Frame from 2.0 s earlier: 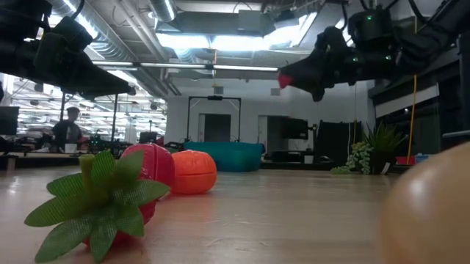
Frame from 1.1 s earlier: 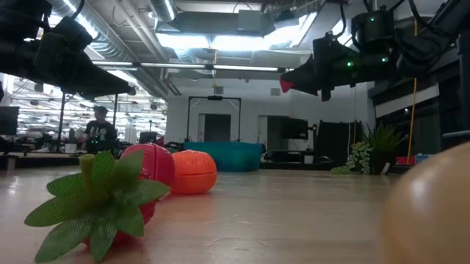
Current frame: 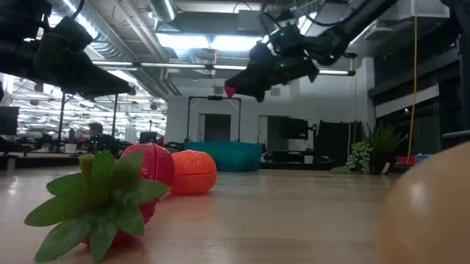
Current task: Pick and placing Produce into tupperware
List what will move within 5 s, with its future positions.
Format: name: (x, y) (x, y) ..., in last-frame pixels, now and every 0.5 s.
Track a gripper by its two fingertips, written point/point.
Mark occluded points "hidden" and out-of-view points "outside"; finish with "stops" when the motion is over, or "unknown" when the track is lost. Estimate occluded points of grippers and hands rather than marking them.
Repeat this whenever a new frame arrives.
small red toy fruit: (231, 89) (229, 102) (227, 114) (227, 130) hidden hidden hidden hidden hidden hidden hidden
tan toy vegetable: (443, 216) (443, 216) (443, 216) (443, 216) (436, 214) (420, 212) (400, 210) stops
robot's right gripper: (228, 84)/(228, 89) (221, 102)/(222, 107) (223, 109)/(224, 115) (224, 133)/(226, 139) (221, 137)/(223, 142) (221, 139)/(223, 146) (222, 127)/(227, 137) (235, 101)/(239, 109) (260, 78)/(262, 88) (297, 74)/(291, 85) (301, 71)/(294, 83)

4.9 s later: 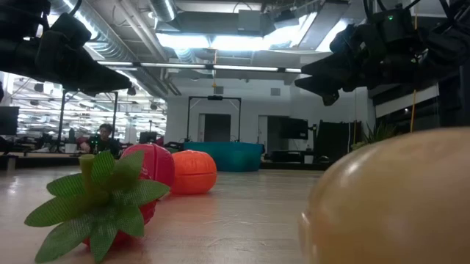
robot's left gripper: (132, 86)/(129, 83) (132, 87)/(128, 81) (133, 88)/(124, 78) (133, 90)/(124, 77) (136, 77)/(125, 59) (152, 73)/(141, 57) (172, 71)/(168, 53) (193, 76)/(193, 57) (194, 97)/(200, 74) (186, 126)/(200, 112) (180, 147)/(197, 138)
robot's right gripper: (301, 71)/(294, 83) (301, 71)/(294, 84) (301, 71)/(294, 84) (301, 71)/(294, 84) (301, 71)/(294, 84) (301, 75)/(295, 88) (302, 77)/(295, 88) (306, 93)/(300, 104) (308, 99)/(302, 110) stops

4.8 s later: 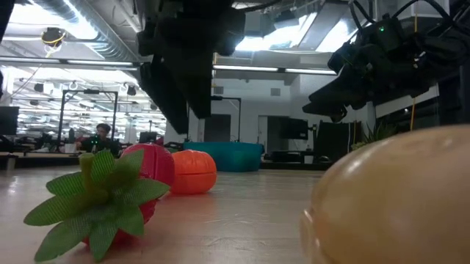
toy orange: (191, 172) (193, 172) (195, 172) (192, 172) (189, 171) (181, 133) (171, 85) (145, 53) (167, 50) (202, 52) (212, 56)
pink toy fruit with green cap: (143, 175) (143, 175) (143, 175) (143, 175) (143, 175) (115, 174) (82, 173) stops
robot's left gripper: (182, 132)/(200, 118) (173, 164)/(189, 159) (185, 173)/(205, 169) (183, 192)/(201, 196) (183, 193)/(194, 198) (173, 170)/(169, 169) (177, 105)/(172, 98) (152, 59)/(151, 52) (169, 99)/(168, 92) (215, 70)/(214, 60) (229, 62)/(226, 48)
robot's right gripper: (308, 99)/(302, 110) (308, 99)/(302, 110) (308, 100)/(302, 110) (310, 104)/(304, 115) (311, 104)/(304, 115) (311, 106)/(305, 117) (313, 109)/(307, 120) (314, 112)/(308, 122) (317, 106)/(309, 117) (315, 99)/(306, 110) (315, 99)/(306, 111)

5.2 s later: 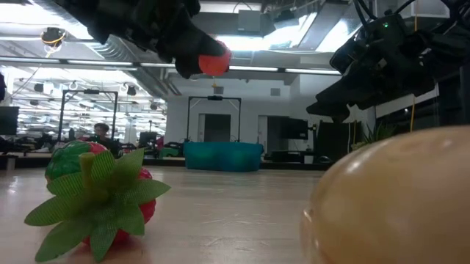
toy orange: (214, 58) (215, 75) (208, 93) (203, 96) (203, 95) (213, 109) (213, 117) (211, 120) (211, 132) (211, 136) (212, 142)
robot's left gripper: (228, 68)/(224, 54) (226, 82)/(227, 74) (214, 98)/(220, 95) (205, 103)/(212, 100) (207, 99)/(213, 97) (216, 113)/(221, 112) (215, 122)/(219, 121) (212, 124)/(215, 123) (213, 139)/(215, 139) (214, 140)/(216, 140) (215, 146)/(217, 146)
robot's right gripper: (315, 99)/(306, 111) (315, 99)/(306, 110) (314, 96)/(304, 106) (307, 93)/(299, 101) (302, 92)/(296, 98) stops

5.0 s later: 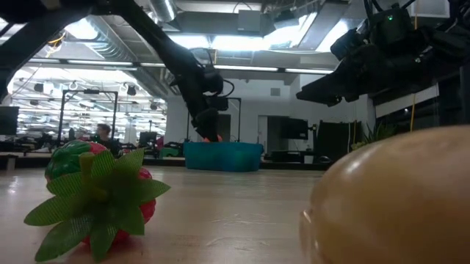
robot's left gripper: (215, 146)/(217, 146) (214, 147)/(217, 148) (214, 147)/(217, 149) (214, 127)/(216, 127) (205, 101)/(206, 93) (167, 102)/(167, 92) (140, 86)/(134, 74) (140, 85)/(133, 73) (137, 83)/(124, 65) (132, 76)/(111, 52) (126, 60)/(97, 31)
robot's right gripper: (301, 91)/(296, 97) (301, 91)/(296, 97) (301, 91)/(296, 97) (301, 91)/(295, 97) (301, 90)/(296, 97) (300, 87)/(295, 95) (299, 78)/(294, 86) stops

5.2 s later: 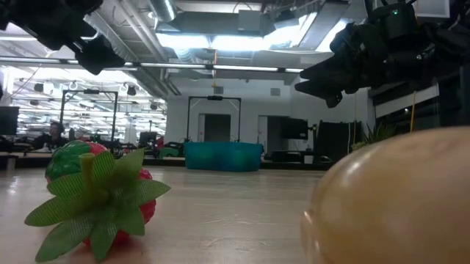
robot's left gripper: (124, 64)/(96, 37) (117, 44)/(83, 6) (99, 43)/(74, 3) (47, 89)/(36, 57) (89, 101)/(113, 75) (90, 100)/(122, 70) (55, 145)/(90, 132) (76, 156)/(117, 146) (66, 181)/(106, 181) (66, 181)/(102, 181) (73, 181)/(94, 181)
robot's right gripper: (299, 76)/(294, 88) (299, 76)/(294, 89) (305, 71)/(297, 84) (313, 70)/(302, 85) (327, 61)/(311, 78) (346, 50)/(322, 70) (357, 45)/(330, 66) (357, 45)/(330, 67) (358, 48)/(331, 70) (358, 49)/(331, 71) (359, 52)/(332, 73)

